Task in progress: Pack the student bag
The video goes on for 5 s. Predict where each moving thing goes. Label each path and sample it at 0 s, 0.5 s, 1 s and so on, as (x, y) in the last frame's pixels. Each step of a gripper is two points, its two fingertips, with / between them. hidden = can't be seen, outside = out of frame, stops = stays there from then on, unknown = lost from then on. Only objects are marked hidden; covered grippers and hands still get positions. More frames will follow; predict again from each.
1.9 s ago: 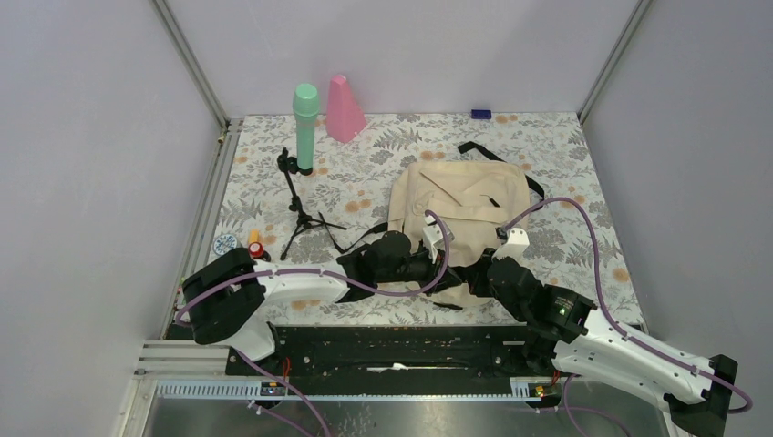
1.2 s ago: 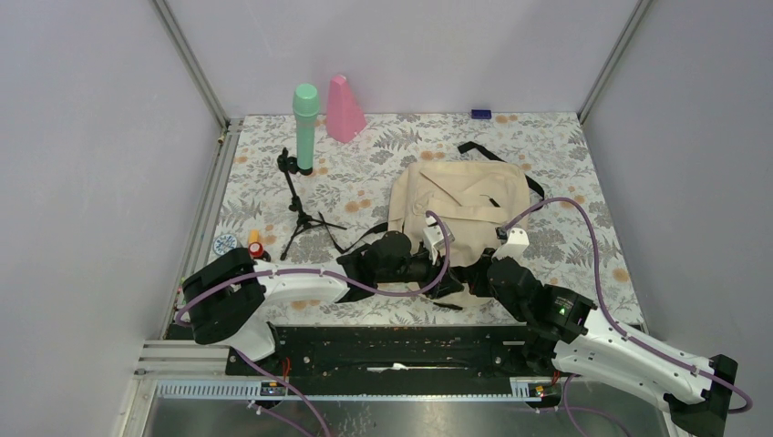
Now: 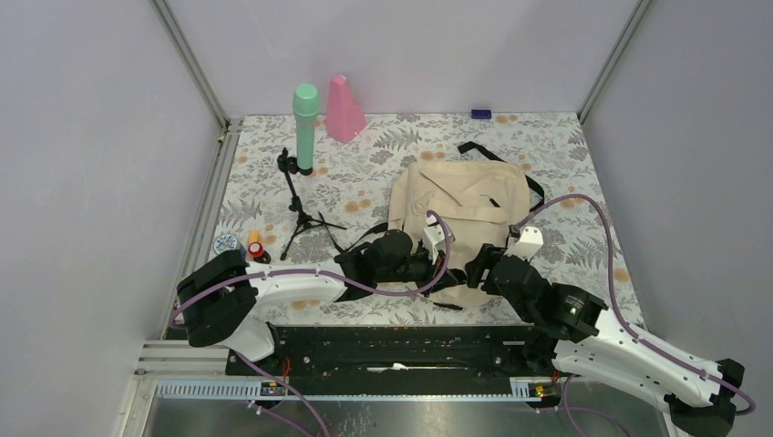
robot's left gripper: (457, 281)/(457, 281) (456, 281)/(456, 282) (451, 273)/(451, 274) (432, 256)/(433, 257) (414, 255)/(414, 256) (398, 245)/(399, 245) (399, 249)/(399, 250) (399, 252)/(399, 252) (398, 250)/(398, 250) (391, 239)/(391, 239) (393, 235)/(393, 235)
robot's right gripper: (466, 264)/(492, 267) (483, 270)/(511, 281) (491, 267)/(491, 267) (502, 260)/(502, 260) (506, 258)/(506, 258) (506, 257)/(506, 257) (457, 243)/(489, 239) (416, 263)/(439, 242) (424, 264)/(428, 260) (423, 271)/(423, 271) (427, 273)/(427, 273)

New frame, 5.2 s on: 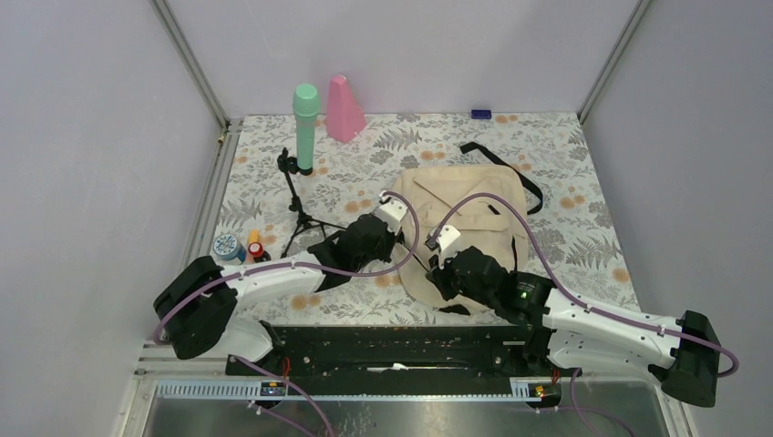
robot's left gripper: (394, 234)/(395, 235) (394, 227)/(394, 227) (372, 210)/(387, 217) (374, 203)/(402, 214) (416, 245)/(436, 258) (434, 282)/(440, 291) (425, 247)/(449, 263) (390, 232)/(419, 236) (383, 240)/(402, 242) (393, 244)/(396, 244) (395, 245)/(396, 245)
robot's right gripper: (427, 275)/(427, 275) (429, 278)/(429, 278) (423, 290)/(444, 273) (467, 246)/(502, 246) (477, 214)/(503, 217) (478, 221)/(498, 225) (485, 203)/(506, 206) (482, 215)/(496, 216) (488, 217)/(488, 217) (474, 214)/(474, 214) (457, 217)/(457, 217)

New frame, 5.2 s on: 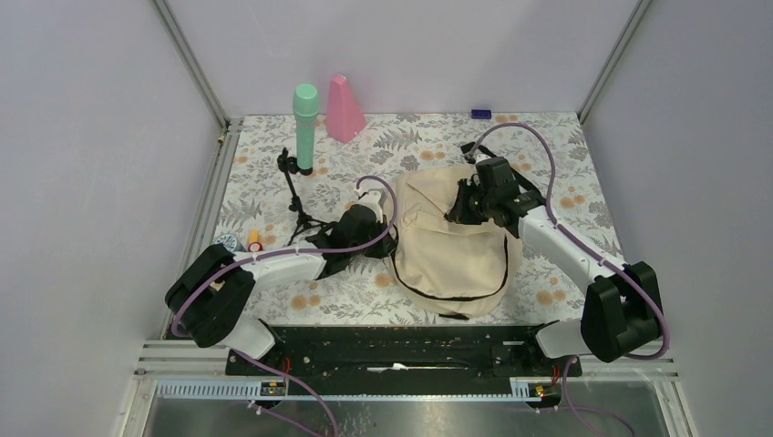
robot's left gripper: (396, 245)/(396, 245) (397, 246)/(397, 246) (407, 252)/(408, 253) (411, 253)/(412, 253) (415, 254)/(416, 254) (407, 254)/(413, 256) (385, 231)/(412, 245) (378, 219)/(406, 234) (401, 215)/(425, 232) (430, 246)/(443, 256) (419, 240)/(442, 256)
robot's right gripper: (449, 217)/(449, 217) (434, 213)/(434, 213) (420, 197)/(420, 197) (408, 201)/(408, 201) (401, 209)/(401, 209) (388, 218)/(389, 217) (404, 197)/(433, 191) (496, 237)/(531, 247) (492, 261)/(509, 269) (497, 237)/(497, 237) (487, 198)/(493, 199)

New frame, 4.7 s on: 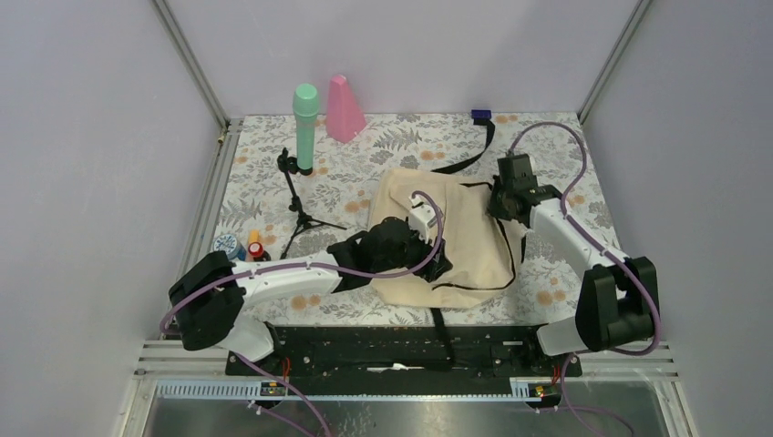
robot's left gripper: (435, 251)/(451, 264) (411, 234)/(432, 249) (415, 237)/(425, 251) (428, 245)/(433, 255) (430, 246)/(433, 252) (432, 251)/(432, 251) (417, 246)/(427, 259) (405, 221)/(424, 239) (420, 227)/(433, 233) (425, 230)/(434, 233) (432, 234)/(437, 236)
robot's right gripper: (492, 211)/(492, 211) (483, 197)/(501, 200) (466, 211)/(489, 214) (460, 215)/(482, 218) (441, 229)/(460, 230) (445, 234)/(447, 234) stops

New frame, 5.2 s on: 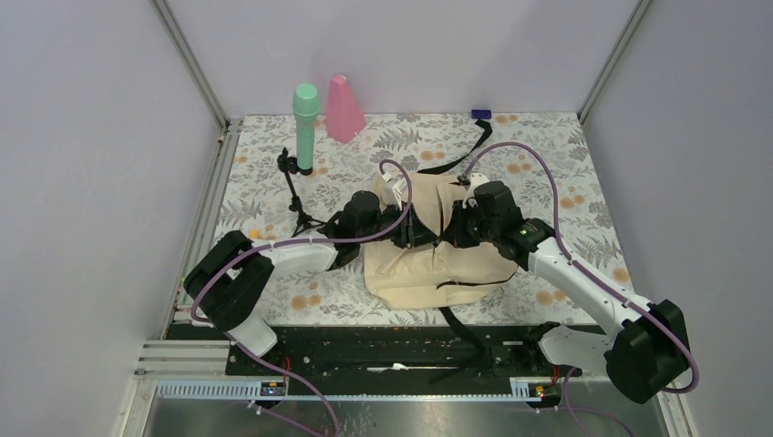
robot's left gripper: (434, 236)/(438, 237) (434, 242)/(435, 242) (433, 254)/(433, 254) (429, 260)/(430, 260) (432, 275)/(432, 275) (420, 243)/(444, 261) (411, 225)/(440, 237) (415, 230)/(437, 239) (400, 215)/(408, 217) (384, 213)/(409, 218) (406, 205)/(439, 216)
robot's right gripper: (444, 236)/(444, 236) (445, 235)/(445, 235) (444, 232)/(444, 232) (445, 228)/(445, 228) (446, 224)/(446, 224) (451, 225)/(451, 225) (451, 226)/(451, 226) stops

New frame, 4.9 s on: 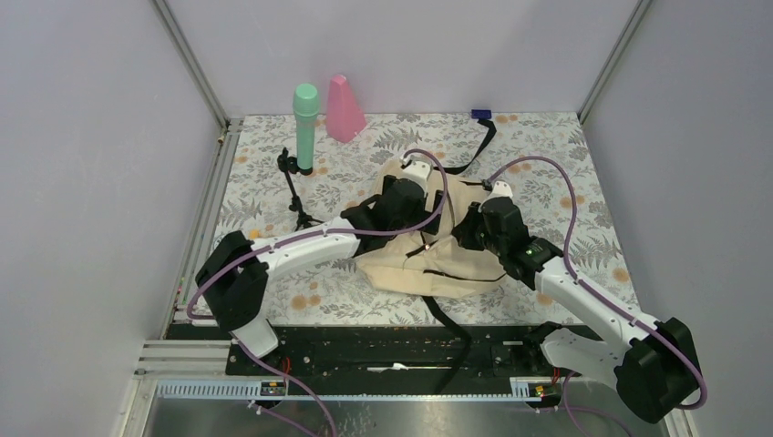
robot's left gripper: (404, 204)/(438, 214) (410, 205)/(417, 208) (391, 200)/(407, 204) (367, 206)/(401, 218) (305, 251)/(341, 247) (247, 263)/(275, 238) (242, 251)/(262, 233) (244, 252)/(263, 234) (253, 256)/(261, 247) (250, 254)/(259, 245) (300, 248)/(313, 247)

